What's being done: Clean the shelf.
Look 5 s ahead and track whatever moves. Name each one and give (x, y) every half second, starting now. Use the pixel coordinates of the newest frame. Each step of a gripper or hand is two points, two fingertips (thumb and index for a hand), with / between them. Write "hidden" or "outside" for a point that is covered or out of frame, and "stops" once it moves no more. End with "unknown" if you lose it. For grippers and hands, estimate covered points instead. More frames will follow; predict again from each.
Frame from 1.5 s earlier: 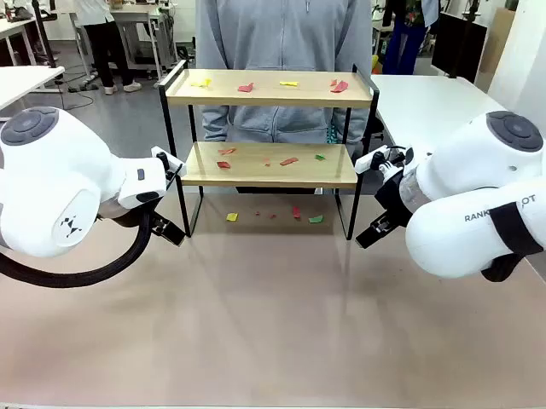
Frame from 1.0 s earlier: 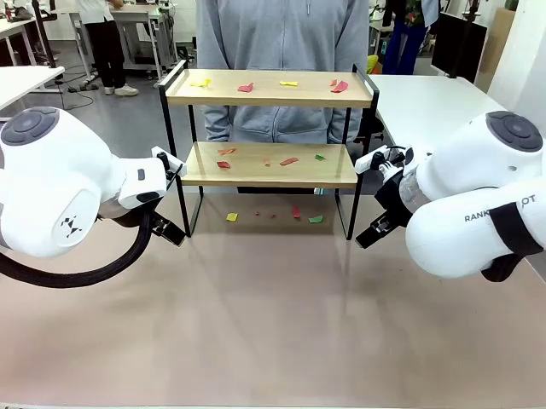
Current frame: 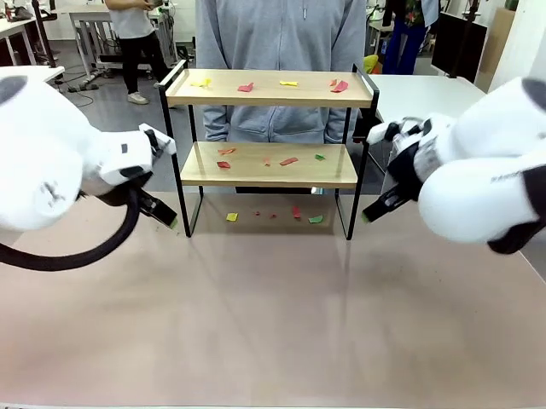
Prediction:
robot's left gripper: (173, 226)/(144, 208) (126, 202)/(115, 182) (114, 201)/(116, 180) (107, 200)/(109, 179) (106, 178)/(109, 162) (94, 171)/(105, 151) (92, 173)/(103, 151) (112, 167)/(116, 146) (119, 167)/(122, 145) (106, 159)/(112, 137) (107, 161)/(113, 138)
robot's right gripper: (394, 202)/(365, 219) (439, 169)/(419, 185) (445, 169)/(436, 188) (447, 167)/(435, 186) (446, 151)/(442, 166) (446, 158)/(447, 174) (446, 154)/(448, 171) (443, 152)/(446, 166) (446, 148)/(450, 161) stops

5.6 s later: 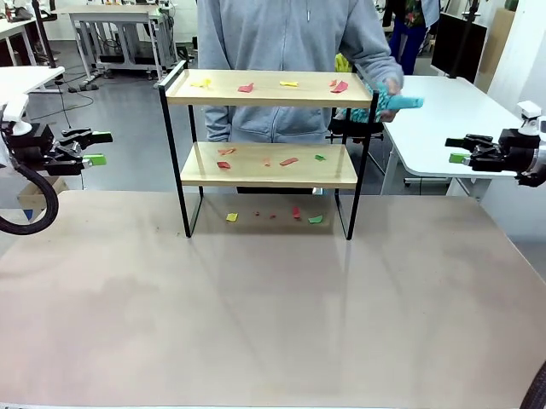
teal microfiber duster: (375, 104) (398, 107) (399, 107) (400, 109) (403, 114) (403, 110) (398, 108) stops
person's hand: (392, 94)/(382, 119) (414, 115)/(400, 138) (415, 114)/(401, 138) (416, 117)/(403, 141) (421, 121)/(407, 146) (420, 116)/(407, 142) (415, 115)/(401, 139) stops
robot's right gripper: (446, 145)/(451, 157) (446, 145)/(451, 157) (446, 145)/(451, 157) (446, 145)/(451, 157) (450, 142)/(455, 154) (471, 111)/(473, 120) (479, 91)/(471, 94) (459, 94)/(440, 100) (467, 96)/(447, 101) (444, 113)/(417, 119) (444, 137)/(413, 143)

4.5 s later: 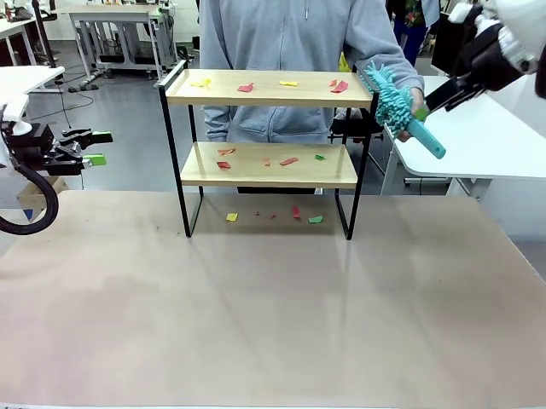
teal microfiber duster: (398, 107) (397, 107) (396, 106) (398, 106) (399, 109) (397, 116) (397, 117) (413, 106) (457, 134) (460, 197) (425, 251)
person's hand: (415, 113)/(402, 139) (415, 113)/(401, 138) (414, 113)/(400, 138) (416, 112)/(402, 137) (427, 102)/(405, 138) (369, 164)/(357, 172) outside outside outside outside outside
robot's right gripper: (444, 113)/(417, 119) (444, 137)/(413, 143) (432, 148)/(418, 150) (427, 147)/(422, 148) (430, 145)/(425, 146) (429, 148)/(424, 148) (429, 148)/(424, 148) (450, 140)/(445, 140) (522, 156)/(517, 158) outside (524, 226)/(527, 232)

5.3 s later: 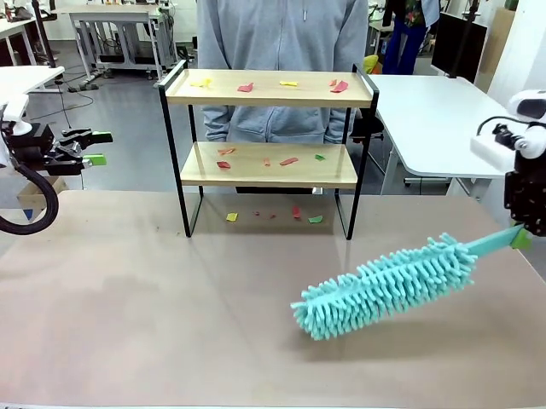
teal microfiber duster: (404, 282) (398, 292) (398, 292) (399, 291) (399, 291) (399, 291) (354, 271) (292, 238) (271, 227) (269, 232) (241, 220)
robot's right gripper: (511, 243)/(516, 248) (506, 249)/(511, 253) (507, 248)/(513, 252) (508, 248)/(513, 252) (508, 248)/(513, 252) (508, 248)/(513, 252) (475, 244)/(480, 249) (374, 235)/(373, 238) (349, 236)/(347, 239) (333, 246)/(329, 248) (285, 242)/(280, 243)

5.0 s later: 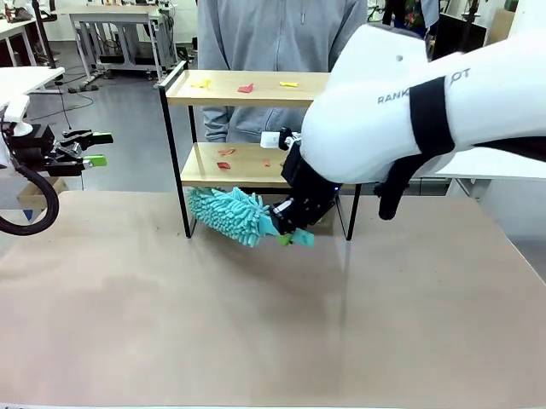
teal microfiber duster: (241, 220) (230, 216) (228, 215) (224, 213) (219, 213) (215, 216) (215, 218) (219, 218) (242, 220) (280, 222) (310, 223)
robot's right gripper: (285, 242)/(280, 243) (258, 243)/(253, 243) (251, 244)/(245, 244) (245, 241)/(239, 241) (222, 238)/(216, 238) (209, 249)/(203, 249) (209, 255)/(203, 254) (211, 255)/(205, 254) (240, 262)/(235, 261) (276, 264)/(270, 262) (321, 272)/(316, 270)

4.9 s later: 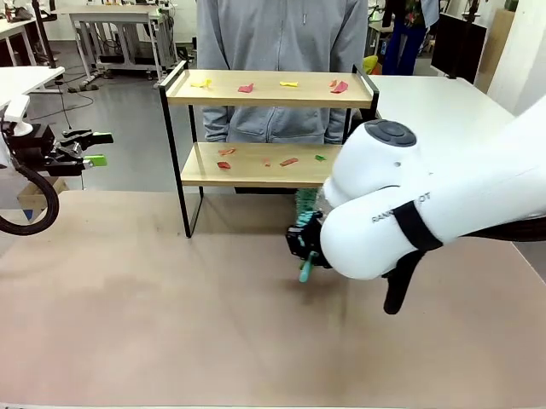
teal microfiber duster: (308, 223) (319, 222) (329, 220) (335, 220) (322, 222) (309, 225) (311, 232) (322, 242) (343, 252) (402, 262) (449, 269)
robot's right gripper: (309, 271)/(304, 268) (349, 269)/(343, 267) (345, 271)/(339, 269) (347, 262)/(341, 261) (348, 263)/(342, 264) (355, 255)/(350, 256) (384, 269)/(379, 273) (408, 267)/(405, 271) (430, 271)/(427, 275) (544, 282)/outside outside

